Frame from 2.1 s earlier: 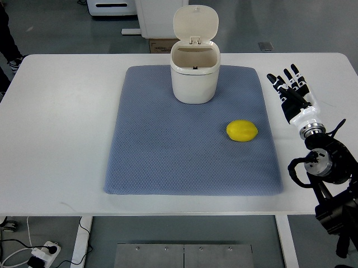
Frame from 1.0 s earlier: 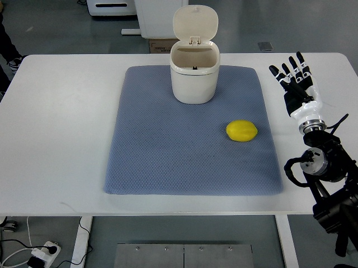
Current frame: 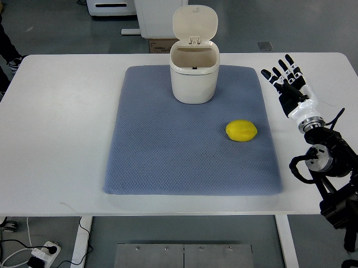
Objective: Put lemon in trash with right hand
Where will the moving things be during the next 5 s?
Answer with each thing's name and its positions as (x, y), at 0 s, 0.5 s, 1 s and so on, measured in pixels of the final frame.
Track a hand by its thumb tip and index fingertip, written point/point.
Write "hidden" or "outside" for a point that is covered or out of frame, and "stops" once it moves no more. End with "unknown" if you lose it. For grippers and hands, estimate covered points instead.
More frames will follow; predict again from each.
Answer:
black and white robot hand: (262, 71)/(287, 55) (269, 74)/(293, 57) (269, 78)/(291, 57) (266, 96)/(287, 69) (266, 112)/(286, 76) (256, 127)/(273, 85) (244, 138)/(258, 95) (237, 143)/(251, 99) (232, 145)/(247, 101) (235, 143)/(242, 109) (236, 141)/(242, 111)

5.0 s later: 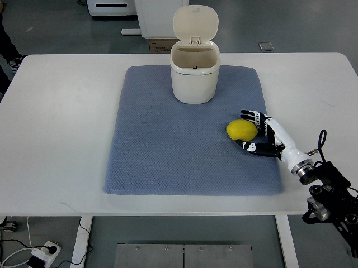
yellow lemon: (242, 131) (241, 131) (249, 123) (262, 98) (261, 62) (243, 42) (220, 36) (207, 42) (200, 49) (200, 46) hidden
black and white robot hand: (236, 141)/(242, 111) (234, 141)/(237, 118) (241, 132)/(246, 111) (254, 108)/(258, 86) (254, 73)/(257, 49) (237, 55)/(237, 29) (214, 50)/(212, 23) (202, 55)/(199, 30) (196, 61)/(193, 37) (196, 59)/(194, 34) (195, 68)/(195, 23)

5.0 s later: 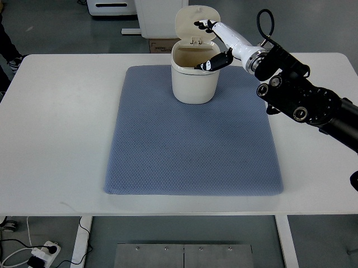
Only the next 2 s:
black and white robot hand: (195, 68)/(195, 23) (214, 66)/(213, 21) (232, 69)/(238, 29) (247, 72)/(263, 43) (263, 76)/(287, 56)

